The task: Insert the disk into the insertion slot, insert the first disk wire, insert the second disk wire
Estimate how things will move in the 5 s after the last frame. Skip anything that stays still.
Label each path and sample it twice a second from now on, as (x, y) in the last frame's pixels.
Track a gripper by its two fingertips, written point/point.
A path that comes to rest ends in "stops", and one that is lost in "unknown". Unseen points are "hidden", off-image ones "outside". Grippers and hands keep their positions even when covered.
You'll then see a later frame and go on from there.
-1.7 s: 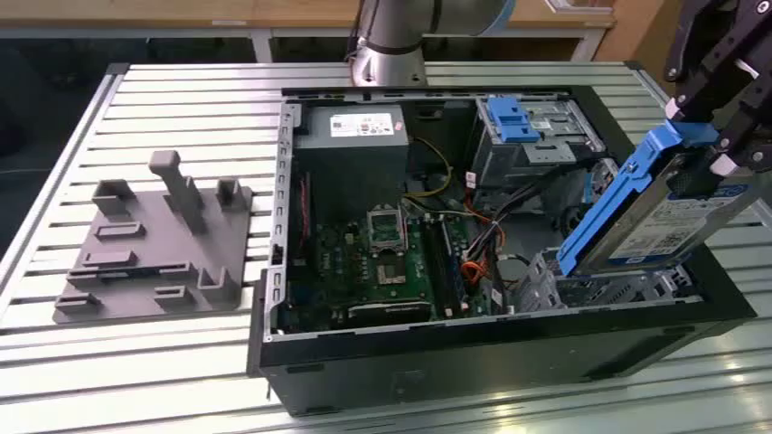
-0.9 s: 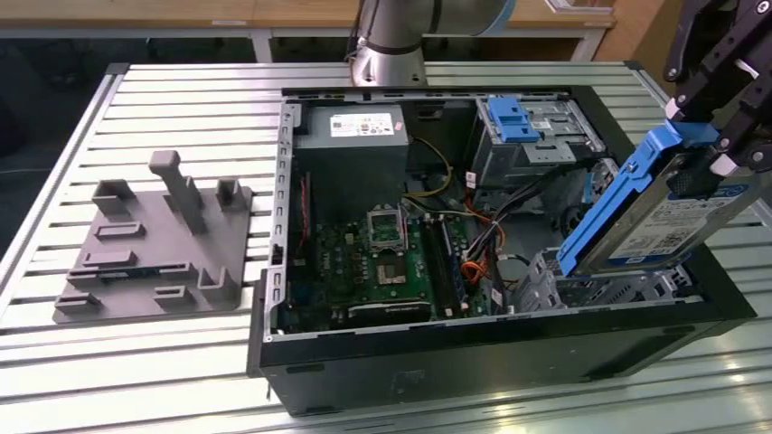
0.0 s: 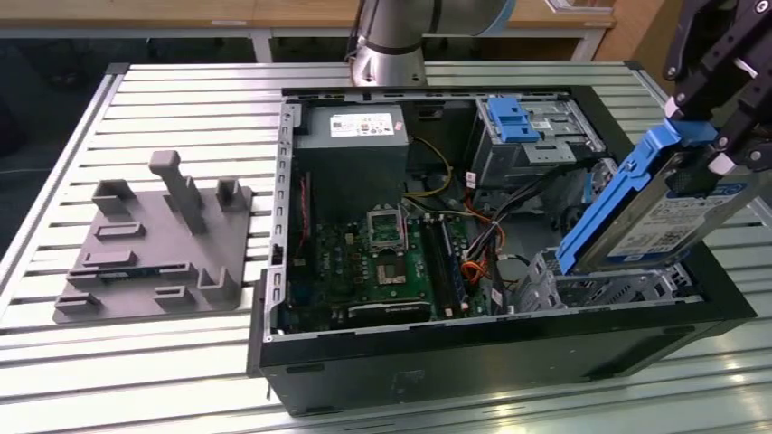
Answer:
hard disk in blue caddy: (672, 199) (669, 194) (667, 190) (665, 188) (668, 187) stops
gripper: (658, 155)/(681, 184) (656, 151)/(677, 179) (653, 146)/(673, 175) (651, 144)/(671, 173) (652, 144)/(672, 173) (659, 143)/(679, 173) (667, 143)/(688, 172) (669, 143)/(690, 172) (669, 144)/(690, 173) (667, 143)/(687, 172) (662, 143)/(682, 171)

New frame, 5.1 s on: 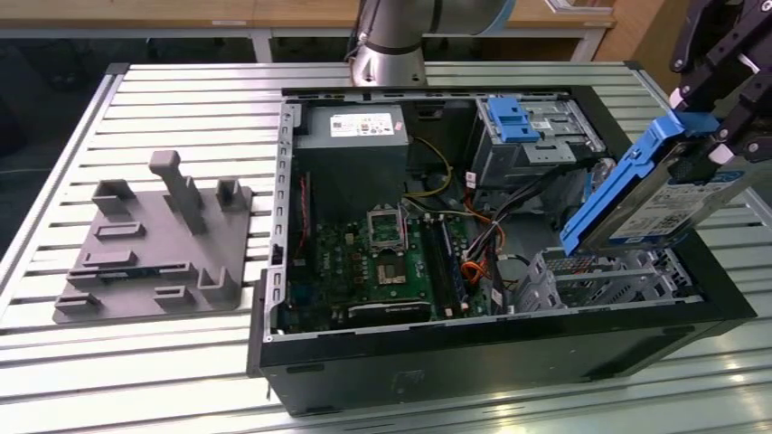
hard disk in blue caddy: (673, 184) (671, 186) (668, 188) (666, 189) (664, 191) (662, 192) (660, 194) (657, 196) stops
gripper: (662, 143)/(681, 171) (659, 146)/(679, 174) (657, 148)/(676, 176) (654, 151)/(673, 179) (651, 153)/(670, 181) (648, 155)/(667, 183) (645, 157)/(664, 184) (643, 159)/(661, 187) stops

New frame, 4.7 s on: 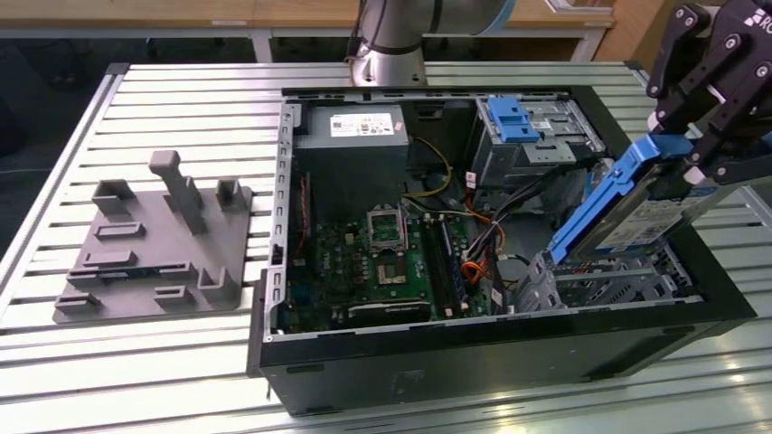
hard disk in blue caddy: (655, 199) (654, 201) (654, 203) (654, 204) (654, 205) (654, 206) (652, 208) (649, 209) (647, 211) (645, 213) (642, 216)
gripper: (641, 162)/(659, 190) (641, 164)/(659, 191) (639, 166)/(657, 194) (638, 168)/(657, 195) (638, 170)/(656, 197) (639, 171)/(657, 198) (638, 172)/(656, 200) (636, 174)/(653, 201) (633, 176)/(651, 203) (632, 179)/(649, 206) (631, 182)/(648, 209)

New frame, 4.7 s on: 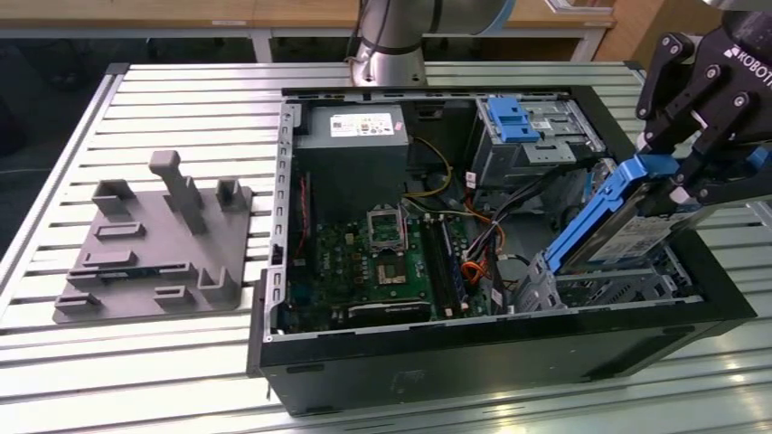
hard disk in blue caddy: (644, 213) (641, 217) (638, 221) (634, 225) (631, 229) (626, 234) (595, 268) (583, 283) stops
gripper: (631, 180)/(648, 207) (630, 184)/(647, 211) (627, 188)/(644, 215) (623, 195)/(638, 221) (618, 201)/(633, 228) (613, 208)/(627, 234) (610, 210)/(625, 238) (607, 201)/(631, 245) stops

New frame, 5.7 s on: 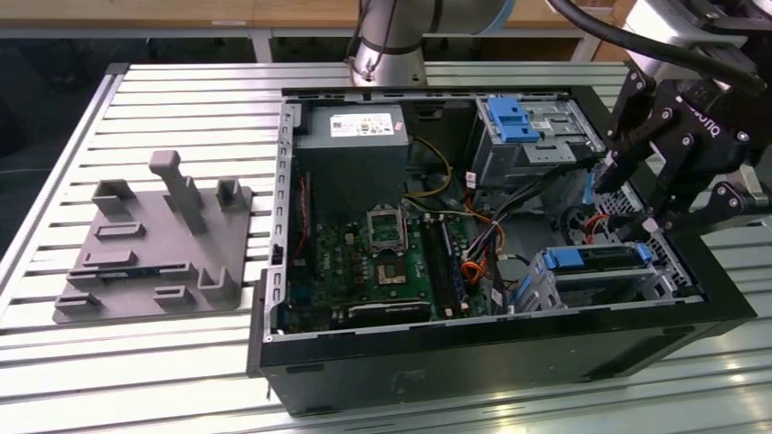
gripper: (603, 193)/(626, 235) (602, 186)/(626, 226) (611, 188)/(636, 228) (619, 194)/(646, 233) (624, 188)/(650, 225) (620, 183)/(645, 219) (616, 188)/(640, 224) (618, 198)/(634, 222) (620, 203)/(634, 223) (621, 207)/(635, 227) (620, 210)/(633, 230)

